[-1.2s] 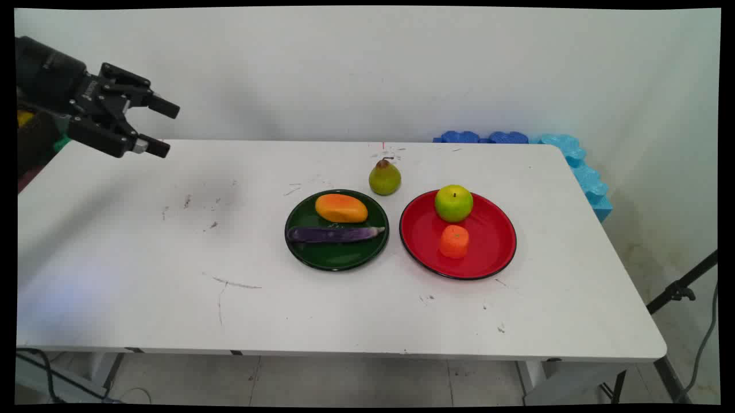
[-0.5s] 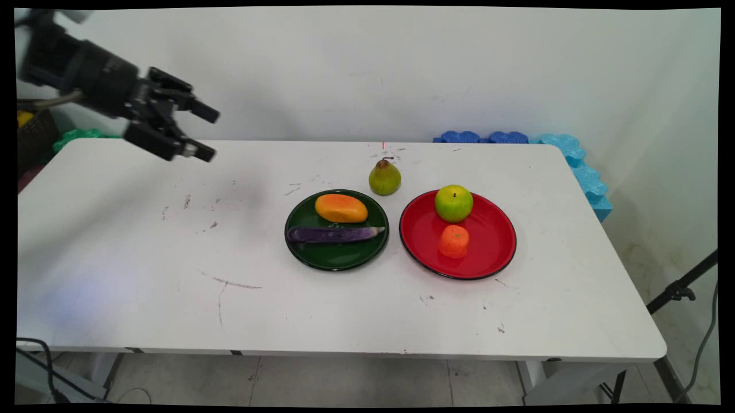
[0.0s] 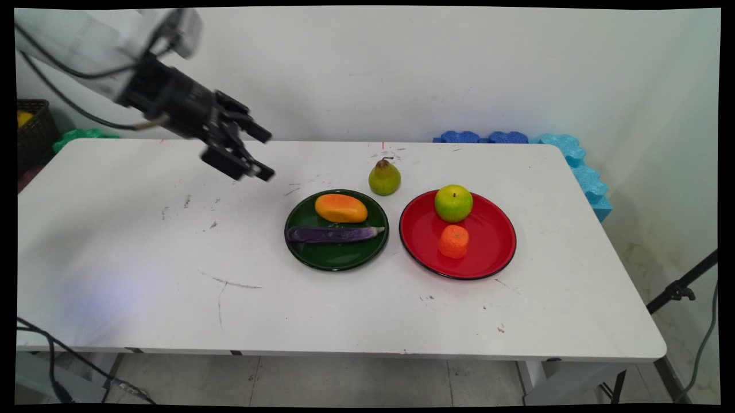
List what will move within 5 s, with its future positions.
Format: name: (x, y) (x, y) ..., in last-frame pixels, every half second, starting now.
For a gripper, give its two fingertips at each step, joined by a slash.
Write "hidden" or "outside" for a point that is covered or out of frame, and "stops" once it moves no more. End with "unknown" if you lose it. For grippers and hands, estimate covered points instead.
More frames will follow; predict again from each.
purple eggplant: (334, 235) (334, 235) (334, 235) (334, 235) (334, 235) (337, 233) (351, 219) (372, 220) (383, 254) (388, 282) (392, 298)
black robot gripper: (271, 176)/(269, 138) (305, 204)/(301, 169) (316, 224)/(317, 191) (320, 238)/(323, 205) (324, 245)/(328, 219) (326, 242)/(328, 224) (341, 228)/(343, 212) (358, 230)/(361, 213) (367, 263)/(371, 246) (372, 291)/(377, 274) (377, 309)/(382, 290)

